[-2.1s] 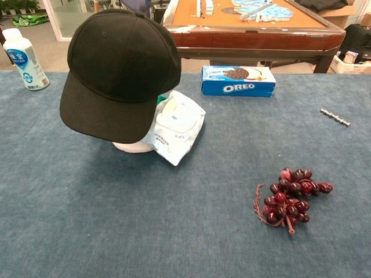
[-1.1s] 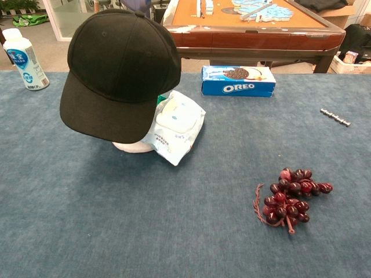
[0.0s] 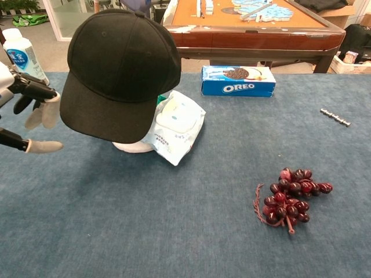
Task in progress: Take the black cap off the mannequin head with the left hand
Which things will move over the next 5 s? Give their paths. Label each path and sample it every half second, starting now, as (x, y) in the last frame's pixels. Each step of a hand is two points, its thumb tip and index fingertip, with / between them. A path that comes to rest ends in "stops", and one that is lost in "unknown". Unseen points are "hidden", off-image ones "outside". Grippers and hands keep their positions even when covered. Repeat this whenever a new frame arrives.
black baseball cap: (119, 74) (119, 74) (119, 74) (120, 74) (121, 73) (121, 70) (122, 61) (121, 57) (119, 49) (114, 39) (114, 37)
left robot hand: (62, 145)/(50, 127) (74, 144)/(60, 127) (85, 139)/(70, 123) (93, 138)/(80, 121) (95, 133)/(91, 106) (92, 127)/(103, 92) (86, 111)/(101, 92) (81, 97)/(95, 86) (74, 76)/(88, 66) (67, 49)/(83, 39) (68, 41)/(85, 34)

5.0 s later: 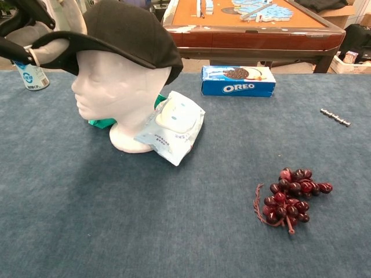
black baseball cap: (114, 37) (104, 30) (108, 24) (111, 22) (108, 16) (93, 19) (63, 26) (41, 35) (34, 47) (26, 85) (24, 106)
left robot hand: (68, 41)/(85, 34) (60, 13)/(75, 0) (71, 1)/(85, 0) (77, 0)/(90, 0) outside outside outside outside outside outside outside

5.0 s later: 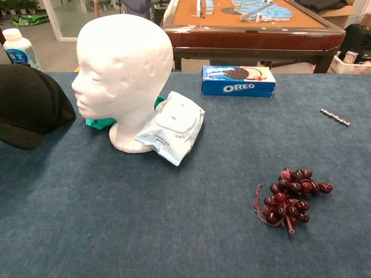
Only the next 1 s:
black baseball cap: (24, 106) (19, 140) (19, 140)

